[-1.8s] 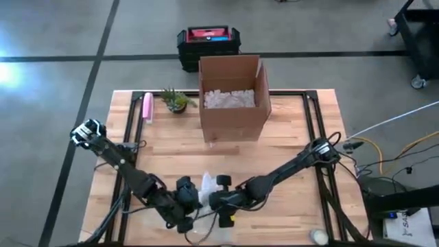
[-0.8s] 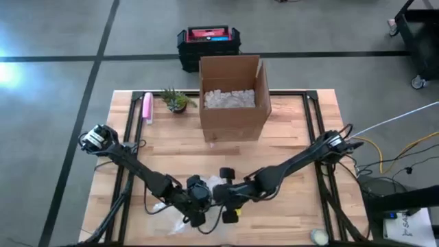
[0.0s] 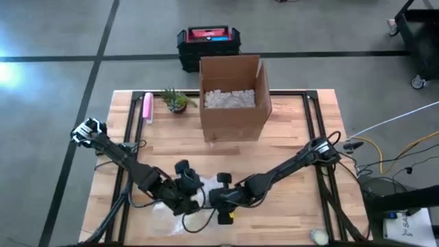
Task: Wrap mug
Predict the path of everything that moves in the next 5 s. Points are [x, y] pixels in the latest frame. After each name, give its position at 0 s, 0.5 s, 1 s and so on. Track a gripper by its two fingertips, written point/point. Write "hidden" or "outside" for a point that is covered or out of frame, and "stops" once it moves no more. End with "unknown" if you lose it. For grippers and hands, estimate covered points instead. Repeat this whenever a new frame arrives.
bubble wrap sheet: [188, 207] [188, 207] [188, 208] [187, 209] [187, 210] [187, 211] [188, 211] [188, 211] [188, 211] [191, 208] [198, 206]
left gripper: [204, 184]/[200, 200] [207, 191]/[204, 203] [206, 194]/[205, 202] [205, 195]/[204, 200] [203, 196]/[203, 198] [198, 196]/[197, 199] [192, 197]/[192, 200] [183, 201]/[182, 204] [173, 206]/[172, 208] [175, 206]/[175, 209] [188, 202]/[188, 204]

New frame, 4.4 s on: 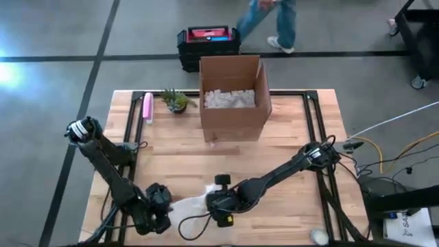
bubble wrap sheet: [190, 208] [197, 206] [203, 204] [209, 203] [212, 207] [212, 209] [210, 208] [208, 207] stops
left gripper: [173, 207]/[172, 210] [186, 203]/[185, 205] [199, 198]/[199, 201] [209, 194]/[209, 197] [210, 194]/[210, 197] [211, 194]/[211, 198] [204, 196]/[204, 202] [193, 199]/[192, 209] [205, 196]/[205, 198] [209, 197]/[209, 199] [209, 197]/[209, 199]
right gripper: [207, 198]/[208, 202] [207, 197]/[208, 202] [207, 197]/[208, 202] [208, 197]/[209, 203] [210, 204]/[214, 211] [205, 204]/[207, 208] [205, 200]/[206, 204] [209, 199]/[209, 203] stops

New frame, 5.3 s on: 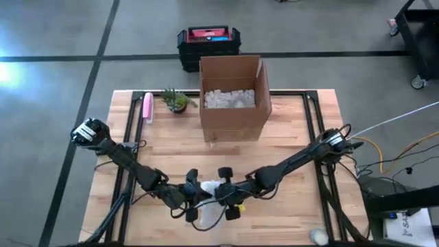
left gripper: [212, 195]/[212, 197] [212, 194]/[212, 196] [211, 194]/[211, 196] [204, 202]/[204, 204] [211, 197]/[211, 200] [206, 199]/[206, 201] [210, 197]/[210, 199] [213, 195]/[213, 198] [212, 197]/[212, 200] stops
right gripper: [213, 191]/[215, 200] [211, 188]/[215, 193] [210, 191]/[211, 196] [211, 191]/[211, 196] [212, 189]/[213, 193] [209, 192]/[209, 197] [208, 191]/[209, 196] [207, 189]/[208, 195] [207, 192]/[208, 198] [210, 197]/[212, 204] [208, 199]/[211, 205]

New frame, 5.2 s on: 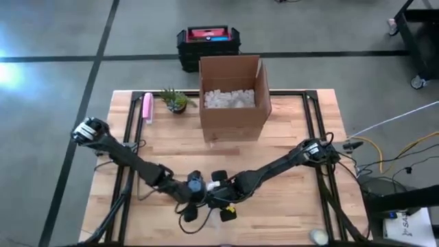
left gripper: [211, 199]/[211, 201] [212, 198]/[212, 200] [213, 196]/[213, 198] [213, 196]/[213, 198] [213, 196]/[213, 198] [213, 196]/[213, 198] [213, 196]/[213, 198] [203, 204]/[202, 207] [206, 201]/[206, 205] [210, 199]/[209, 203] [213, 197]/[213, 202]

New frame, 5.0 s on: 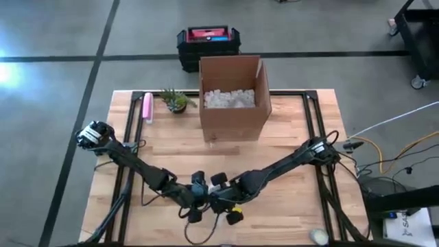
white mug: [215, 194] [216, 194] [216, 194] [216, 194] [216, 194] [217, 194] [219, 192] [219, 193] [223, 171] [229, 110] [227, 79]
bubble wrap sheet: [216, 201] [216, 200] [217, 200] [217, 200] [217, 200] [218, 200] [220, 199] [219, 199] [222, 180] [224, 117] [223, 81]
left gripper: [213, 197]/[213, 202] [212, 198]/[212, 202] [211, 200]/[211, 202] [211, 199]/[211, 202] [211, 199]/[211, 201] [211, 199]/[211, 201] [211, 199]/[211, 201] [211, 201]/[211, 203] [206, 201]/[206, 203] [199, 184]/[199, 186] [199, 177]/[199, 178]
right gripper: [209, 201]/[211, 206] [207, 196]/[210, 202] [206, 192]/[209, 199] [206, 194]/[209, 200] [205, 196]/[208, 202] [208, 196]/[211, 204] [214, 193]/[219, 207] [213, 194]/[217, 204] [219, 180]/[223, 189] [231, 119]/[233, 127] [224, 76]/[227, 83]

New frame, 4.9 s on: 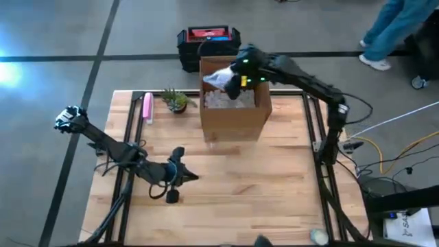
white mug: [227, 78] [229, 87] [230, 97] stops
bubble wrap sheet: [222, 79] [225, 89] [228, 99] stops
left gripper: [199, 177]/[199, 178] [199, 177]/[199, 178] [199, 177]/[199, 178] [197, 164]/[197, 165] [195, 148]/[195, 150] [189, 144]/[189, 145] [183, 152]/[183, 154] [182, 153]/[182, 154] [177, 152]/[177, 154] [174, 151]/[174, 152] [174, 151]/[174, 152]
right gripper: [224, 74]/[226, 82] [225, 83]/[229, 89] [225, 91]/[231, 96] [257, 95]/[261, 104] [274, 142]/[274, 145] [284, 143]/[284, 148] [277, 148]/[279, 153] [274, 151]/[275, 154] [273, 150]/[274, 154] [274, 149]/[275, 154] [276, 149]/[278, 154]

